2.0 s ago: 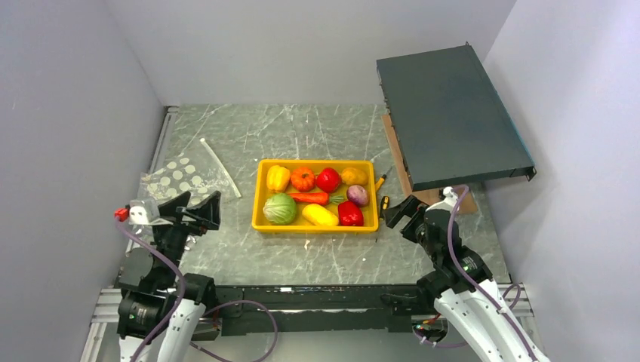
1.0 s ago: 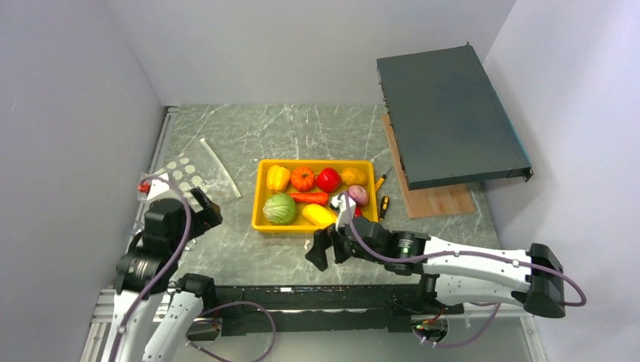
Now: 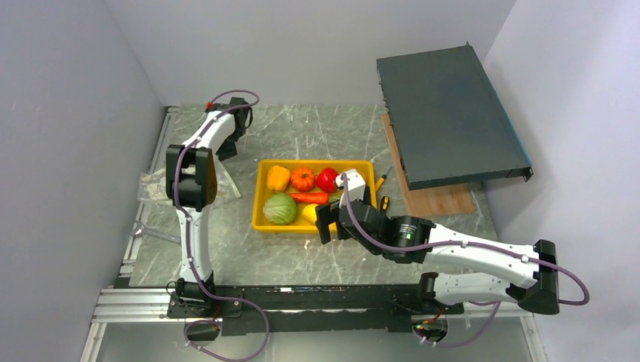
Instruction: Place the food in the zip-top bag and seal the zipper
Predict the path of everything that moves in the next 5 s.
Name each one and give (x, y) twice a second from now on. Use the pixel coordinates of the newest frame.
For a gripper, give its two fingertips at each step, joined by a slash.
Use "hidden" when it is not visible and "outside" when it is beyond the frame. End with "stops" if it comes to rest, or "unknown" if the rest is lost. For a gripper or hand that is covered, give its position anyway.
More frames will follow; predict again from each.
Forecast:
clear zip-top bag: (190, 180) (186, 186) (196, 199) (204, 206) (213, 202) (220, 204) (221, 203) (212, 202) stops
robot's left gripper: (204, 162)/(219, 160) (210, 169)/(213, 169) (204, 181)/(204, 181) (225, 197)/(225, 197) (234, 196)/(234, 196) (239, 200)/(239, 200) (231, 200)/(236, 200) (209, 196)/(209, 196) (214, 196)/(214, 196) stops
robot's right gripper: (317, 221)/(347, 208) (319, 223)/(348, 210) (304, 236)/(331, 220) (261, 234)/(288, 223) (247, 210)/(270, 204) (250, 216)/(250, 216) (246, 218)/(246, 218) (256, 216)/(256, 216) (250, 215)/(260, 211) (278, 202)/(302, 191) (315, 207)/(339, 194)

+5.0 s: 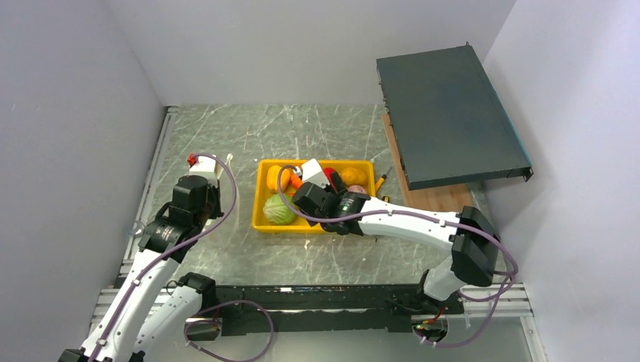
oblong yellow squash: hidden (319, 215) (319, 215) (306, 206) (293, 197) (248, 208) (229, 205) (225, 202) hidden (213, 205) (215, 209)
robot's right gripper: (316, 208)/(339, 194) (317, 213)/(336, 202) (313, 221)/(330, 210) (312, 217)/(327, 207) (298, 196)/(314, 190) (233, 213)/(249, 212) (219, 203)/(236, 207) (219, 202)/(237, 203) (214, 201)/(240, 200) (247, 203)/(271, 192) (321, 207)/(347, 194)

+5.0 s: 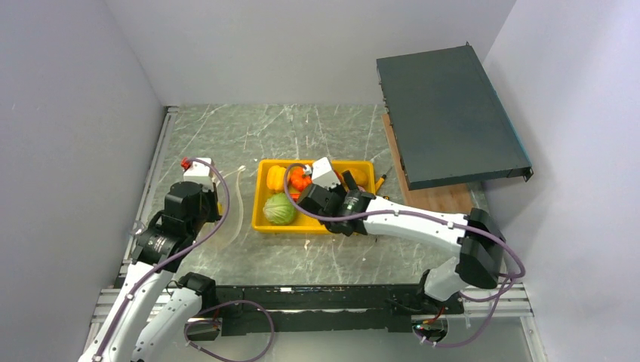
purple onion: (357, 195) hidden hidden hidden hidden hidden hidden (227, 199) (223, 206) (219, 220) (218, 223)
robot's right gripper: (329, 205)/(354, 193) (347, 203)/(364, 193) (348, 197)/(364, 189) (349, 196)/(360, 190) (337, 191)/(350, 185) (292, 204)/(305, 197) (238, 216)/(248, 208) (224, 203)/(236, 200) (220, 195)/(234, 192) (222, 202)/(241, 197) (243, 222)/(261, 207)

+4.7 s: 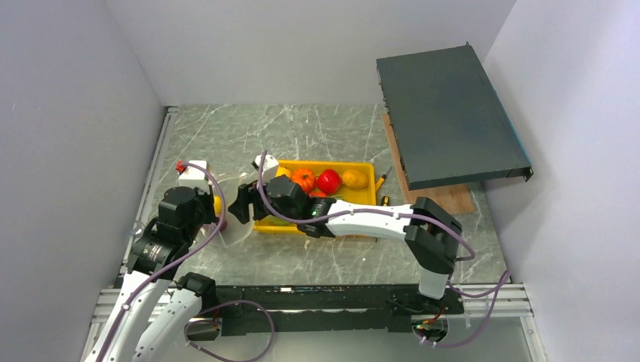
red bell pepper: hidden (346, 216) hidden (346, 216) (346, 218) (343, 213) (296, 215) (243, 221) (227, 209) stops
robot's right gripper: (229, 209)/(246, 199) (266, 216)/(285, 201) (323, 205)/(350, 193) (331, 213)/(359, 204) (336, 219)/(356, 212) (333, 210)/(355, 202) (289, 210)/(306, 201) (234, 226)/(250, 215) (220, 212)/(239, 203) (220, 201)/(238, 200) (213, 191)/(233, 193)

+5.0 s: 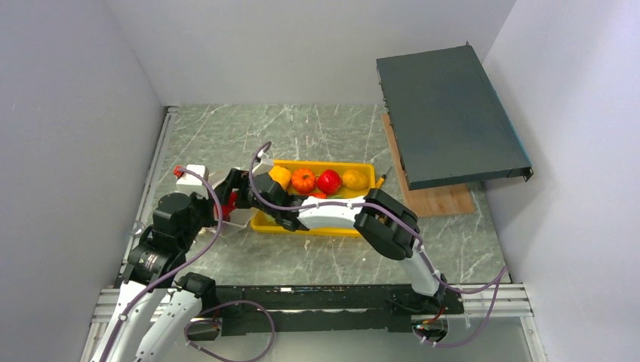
oblong yellow squash: hidden (207, 217) (205, 215) (206, 223) (217, 219) (219, 215) (219, 214) (225, 220) (229, 225) stops
purple onion: hidden (221, 223) (216, 225) (215, 236) (225, 229) (227, 221) (225, 217) stops
red bell pepper: (225, 205) (230, 206) (227, 208) (228, 224) (218, 206) (210, 190) stops
robot's left gripper: (213, 199)/(213, 199) (206, 198)/(206, 198) (200, 198)/(200, 198) (200, 203)/(200, 203) (200, 206)/(200, 206) (198, 197)/(198, 197) (196, 211)/(196, 211) (196, 208)/(196, 208) (196, 208)/(196, 208) (196, 204)/(196, 204) (194, 203)/(194, 203)
robot's right gripper: (212, 191)/(233, 193) (217, 200)/(241, 199) (220, 194)/(247, 186) (250, 215)/(268, 210) (229, 197)/(229, 197) (230, 197)/(230, 197) (234, 206)/(245, 202) (244, 195)/(268, 181) (299, 167)/(326, 166) (278, 166)/(302, 172) (264, 173)/(287, 178)

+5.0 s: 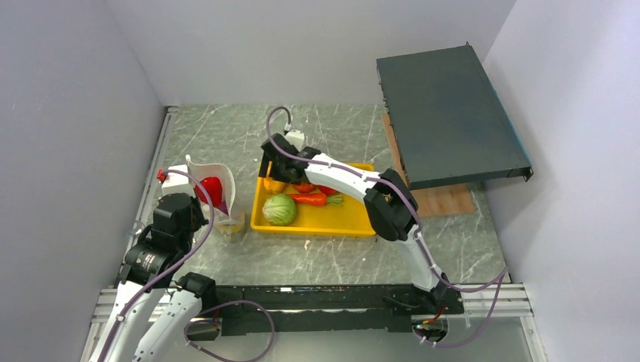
yellow bell pepper: (275, 180) (274, 180) (274, 179) (273, 167) (266, 157) (232, 166) (205, 177) (207, 193) (207, 202) stops
robot's right gripper: (264, 174)/(287, 179) (264, 177)/(286, 178) (265, 178)/(287, 178) (269, 179)/(286, 178) (265, 159)/(284, 156) (227, 192)/(243, 181) (201, 181)/(219, 170) (207, 196)/(225, 187) (198, 189)/(223, 175) (208, 185)/(234, 170) (272, 154)/(300, 145)

